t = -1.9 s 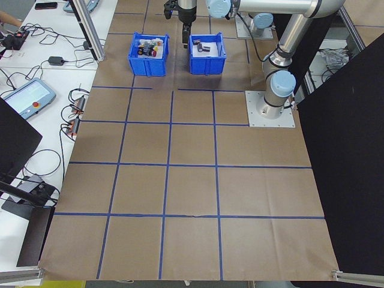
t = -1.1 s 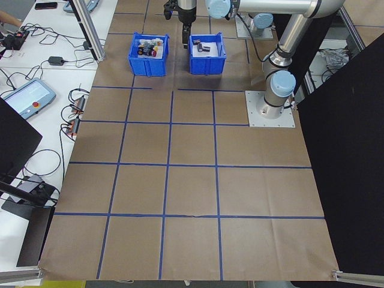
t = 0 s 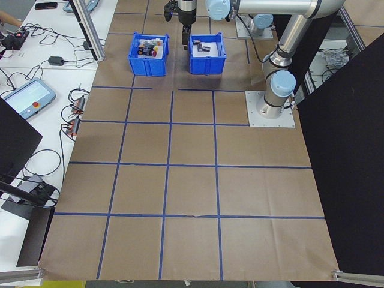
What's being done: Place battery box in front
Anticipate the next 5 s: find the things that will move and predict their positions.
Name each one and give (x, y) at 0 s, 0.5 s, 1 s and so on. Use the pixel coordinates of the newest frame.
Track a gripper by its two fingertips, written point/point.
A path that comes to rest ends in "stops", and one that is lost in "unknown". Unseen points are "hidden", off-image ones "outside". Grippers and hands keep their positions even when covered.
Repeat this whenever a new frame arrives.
right gripper: (186, 37)/(185, 49) (188, 37)/(193, 47) (190, 36)/(200, 45) (193, 35)/(207, 43) (200, 37)/(215, 42) (206, 39)/(223, 41) (208, 43)/(224, 45) (210, 45)/(225, 47) (212, 47)/(226, 49) (214, 49)/(227, 50) (215, 46)/(225, 47)
left gripper: outside outside outside outside outside (157, 22)/(174, 23) (161, 34)/(178, 34) (161, 40)/(176, 41) (159, 44)/(173, 45) (157, 48)/(170, 49) (157, 43)/(166, 44)

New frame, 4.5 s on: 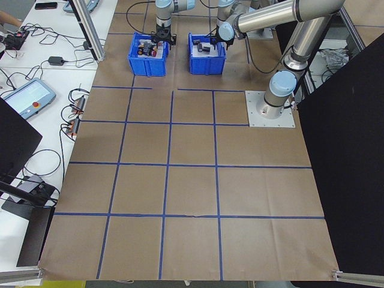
blue bin with black batteries: (207, 54) (205, 52) (203, 50) (201, 48) (192, 51) (182, 54) (170, 55) (151, 50) (148, 52) (146, 54) (144, 56)
blue bin with colored buttons: (148, 55) (145, 51) (143, 47) (140, 42) (144, 27) (147, 12) (152, 0) (160, 0) (168, 0) (175, 1) (182, 2)
right gripper: (214, 49)/(227, 50) (215, 46)/(225, 47) (216, 43)/(222, 43) (217, 40)/(220, 40) (209, 42)/(212, 43) (201, 45)/(204, 46) (189, 46)/(192, 46) (167, 40)/(170, 41) (162, 42)/(167, 43) (159, 44)/(166, 46) (155, 46)/(165, 48)
left gripper: (157, 48)/(170, 49) (157, 44)/(166, 44) (156, 39)/(162, 40) (155, 35)/(158, 35) outside outside outside outside outside outside outside

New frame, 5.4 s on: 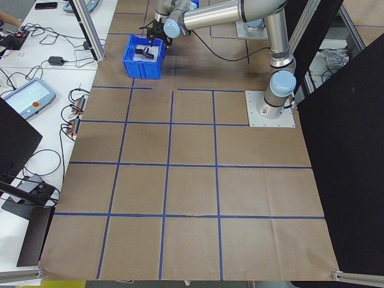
blue bin with colored buttons: (187, 3) (189, 11) (192, 18) (197, 28) (200, 37) (200, 44) (200, 49) stops
right gripper: (151, 46)/(166, 49) (157, 38)/(169, 46) (163, 32)/(172, 43) (177, 32)/(180, 43) (187, 32)/(187, 44) (187, 34)/(187, 46) (188, 36)/(187, 48) (190, 36)/(190, 48) (193, 37)/(193, 49) (191, 37)/(191, 49) (189, 37)/(189, 49)
left gripper: outside outside outside outside (215, 29)/(218, 29) (214, 36)/(219, 37) (212, 39)/(218, 40) (206, 33)/(216, 33) (201, 26)/(215, 27) outside outside

